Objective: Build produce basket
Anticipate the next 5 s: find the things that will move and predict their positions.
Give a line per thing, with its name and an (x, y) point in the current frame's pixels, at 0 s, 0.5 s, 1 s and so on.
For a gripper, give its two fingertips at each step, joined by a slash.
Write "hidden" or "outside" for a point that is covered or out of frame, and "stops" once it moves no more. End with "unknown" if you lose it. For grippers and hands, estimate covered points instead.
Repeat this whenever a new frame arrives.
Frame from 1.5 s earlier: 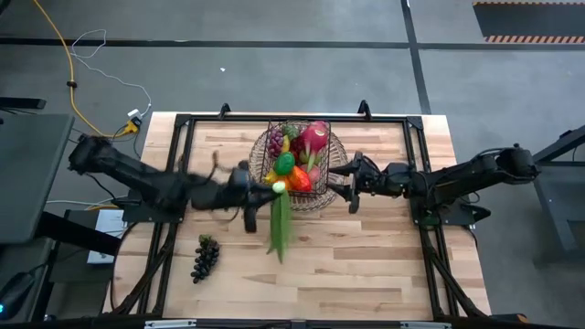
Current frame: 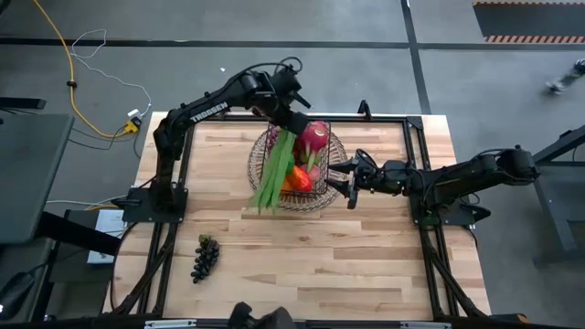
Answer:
robot's left gripper: (290, 128)/(291, 129) (279, 121)/(281, 122) (278, 123)/(283, 125) (280, 117)/(289, 122) (285, 106)/(294, 111) (286, 73)/(296, 80) (279, 95)/(288, 107) (281, 159)/(284, 173) (272, 190)/(273, 205) (268, 192)/(269, 207) (265, 184)/(268, 198)

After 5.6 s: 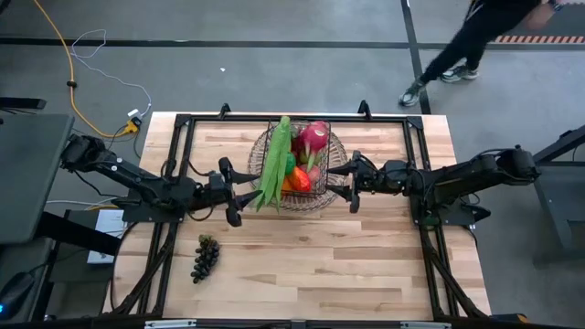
robot's left gripper: (260, 178)/(262, 192) (260, 179)/(262, 192) (259, 178)/(261, 192) (259, 179)/(261, 192) (260, 179)/(261, 192) (262, 205)/(259, 221) (242, 228)/(243, 244) (226, 239)/(228, 254) (219, 236)/(220, 248) (212, 239)/(214, 249) (210, 240)/(211, 242)

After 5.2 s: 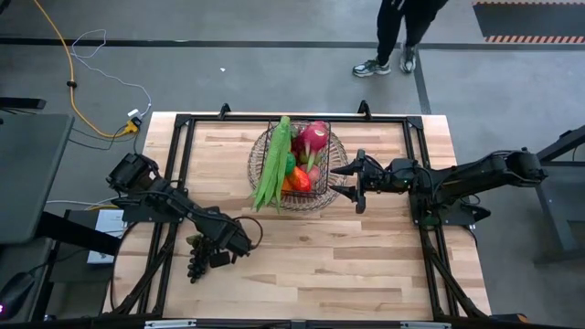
bunch of black grapes: (199, 258) (217, 240) (235, 223) (253, 206) (257, 206) (269, 197) (283, 184) (299, 183) (297, 181) (316, 180) (316, 180)
robot's left gripper: (212, 239)/(212, 240) (224, 228)/(224, 228) (236, 203)/(236, 203) (251, 195)/(251, 195) (262, 191)/(262, 191) (259, 187)/(259, 187) (276, 173)/(276, 173) (308, 170)/(308, 170) stops

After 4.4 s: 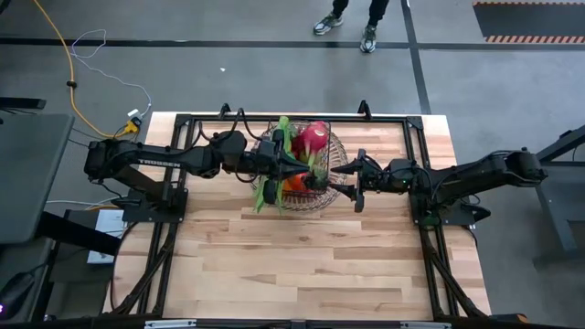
bunch of black grapes: (315, 180) (316, 180) (316, 181) (309, 182) (309, 182) (310, 182) (310, 177) (321, 168) (318, 171) (318, 179) (316, 173)
robot's left gripper: (308, 169)/(308, 169) (309, 167)/(309, 167) (315, 168)/(315, 168) (315, 167)/(315, 167) (315, 166)/(315, 166) (315, 166)/(315, 166) (314, 160)/(314, 160) (323, 153)/(323, 153) (323, 160)/(323, 160) (324, 166)/(324, 166) (321, 163)/(322, 166)

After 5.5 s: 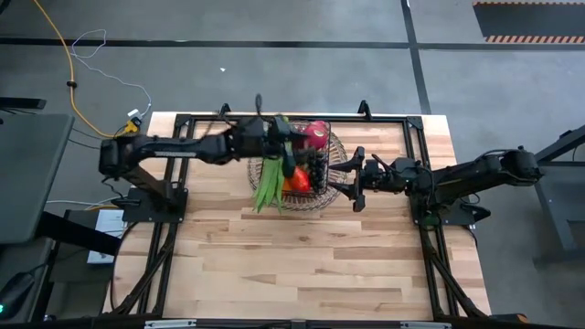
robot's left gripper: (311, 138)/(315, 151) (271, 132)/(275, 145) (251, 152)/(252, 165) (254, 168)/(255, 183) (252, 174)/(252, 187) (229, 172)/(229, 172) (232, 180)/(232, 180) stops
robot's right gripper: (328, 182)/(328, 168) (328, 182)/(328, 168) (328, 181)/(328, 167) (327, 179)/(329, 165) (327, 179)/(329, 165) (327, 180)/(329, 166) (327, 180)/(329, 166) (336, 165)/(338, 160) (358, 169)/(358, 168) (378, 170)/(378, 170) (376, 178)/(376, 178)

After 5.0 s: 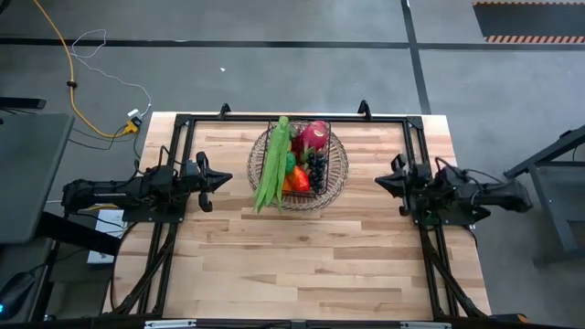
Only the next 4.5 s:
robot's left gripper: (232, 176)/(232, 177) (232, 177)/(232, 177) (232, 176)/(232, 177) (232, 176)/(232, 177) (227, 172)/(227, 172) (227, 172)/(227, 172) (228, 175)/(228, 175) (228, 203)/(228, 203) (226, 208)/(226, 209) (226, 208)/(226, 209)
robot's right gripper: (376, 178)/(376, 178) (369, 181)/(369, 181) stops

